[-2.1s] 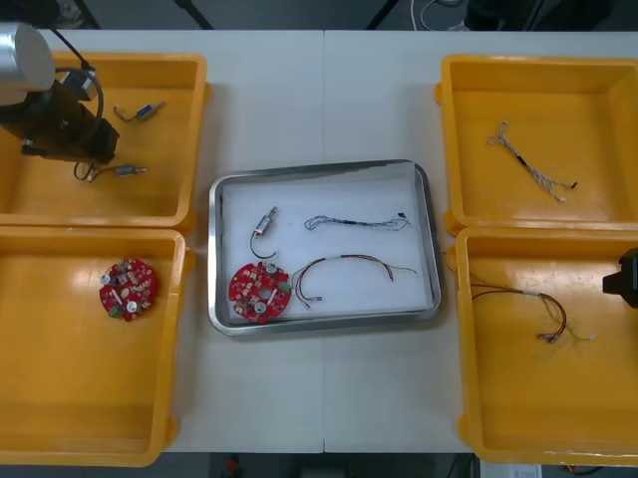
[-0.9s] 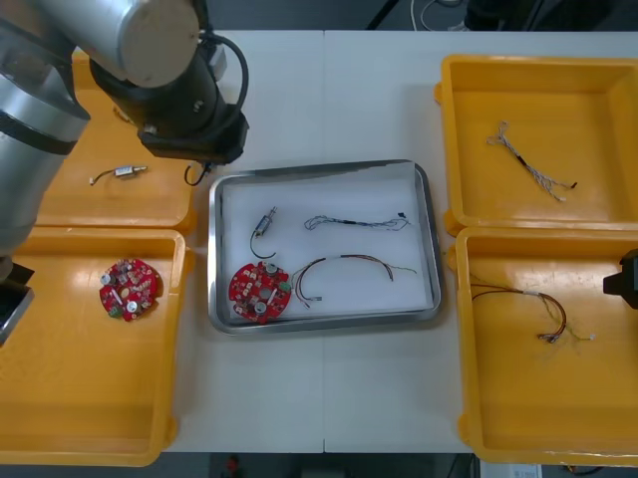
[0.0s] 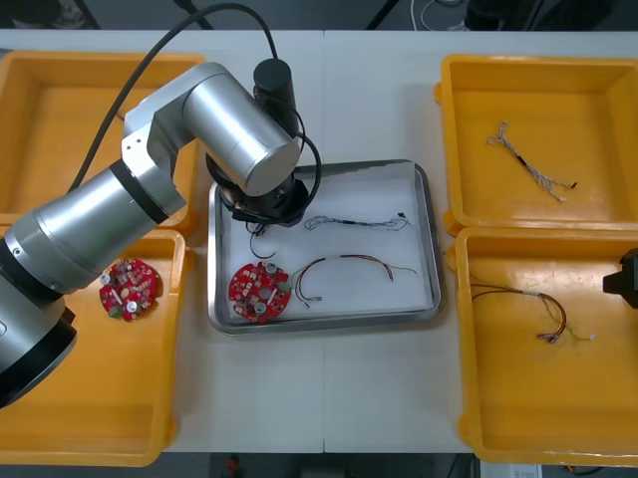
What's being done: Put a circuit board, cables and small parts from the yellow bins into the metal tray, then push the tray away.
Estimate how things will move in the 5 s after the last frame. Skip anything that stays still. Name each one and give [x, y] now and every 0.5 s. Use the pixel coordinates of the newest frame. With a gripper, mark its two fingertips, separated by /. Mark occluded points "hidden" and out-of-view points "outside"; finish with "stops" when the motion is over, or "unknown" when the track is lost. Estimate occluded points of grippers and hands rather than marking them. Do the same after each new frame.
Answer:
small brass cylindrical part with black wire: [261, 220] [278, 222] stops
left gripper: [260, 216]/[272, 216] [271, 215]/[289, 215] [253, 196]/[274, 196] [205, 177]/[223, 174] [132, 185]/[139, 176] [71, 221]/[73, 208] [43, 257]/[45, 244] [38, 271]/[40, 258] stops
right gripper: [603, 278]/[603, 292] [603, 278]/[603, 292] [602, 276]/[602, 290] [574, 279]/[576, 294] [495, 281]/[501, 295] [413, 294]/[419, 306] [359, 310]/[363, 323] [336, 323]/[337, 336] [326, 326]/[326, 339] [321, 324]/[321, 335] [320, 322]/[320, 332]

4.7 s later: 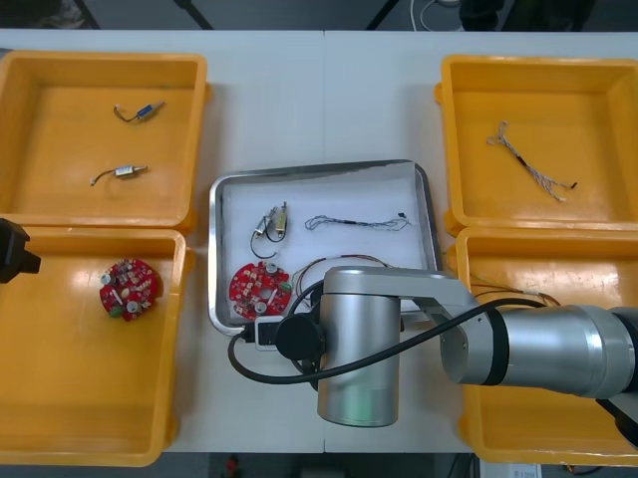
small brass cylindrical part with black wire: [278, 222] [278, 215] [278, 196] [273, 167] [280, 130] [280, 111] [280, 92] [280, 76] [281, 75] [281, 75] hidden
metal tray: [325, 247] [325, 240] [323, 220] [317, 190] [317, 153] [317, 133] [318, 112] [318, 95] stops
round red circuit board: [259, 292] [259, 283] [258, 261] [251, 229] [252, 185] [254, 165] [256, 144] [258, 127] stops
small silver cylindrical part with black wire: [263, 229] [263, 222] [262, 203] [257, 174] [263, 135] [263, 117] [263, 98] [263, 83] stops
grey twisted cable: [357, 222] [357, 216] [355, 198] [349, 172] [353, 139] [351, 119] [350, 98] [349, 82] stops
red, black and yellow cable: [348, 273] [348, 265] [345, 246] [338, 217] [339, 180] [339, 159] [338, 138] [338, 121] [337, 121] hidden hidden
right gripper: [321, 325]/[321, 335] [319, 317]/[319, 327] [310, 297]/[310, 307] [291, 263]/[291, 273] [290, 221]/[289, 231] [298, 198]/[297, 208] [305, 175]/[304, 185] [310, 157]/[309, 167] [307, 158]/[305, 168] [309, 179]/[306, 190] [337, 199]/[331, 210]

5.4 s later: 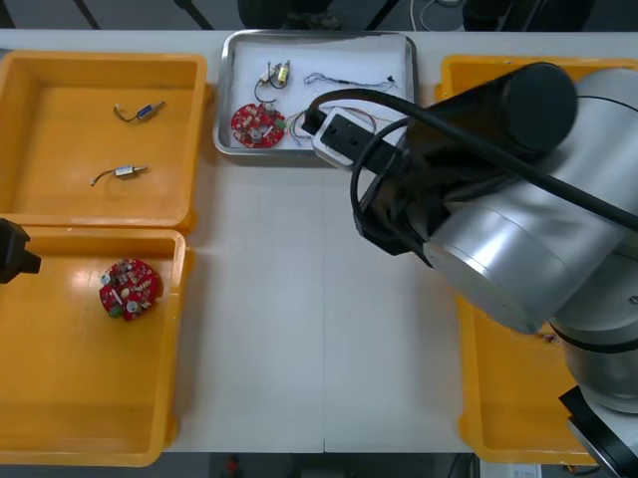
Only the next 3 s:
right gripper: [383, 216]/[376, 228] [471, 250]/[475, 264] [536, 276]/[542, 291] [585, 299]/[588, 314] [609, 307]/[611, 322] [617, 294]/[618, 310] [618, 290]/[619, 306]

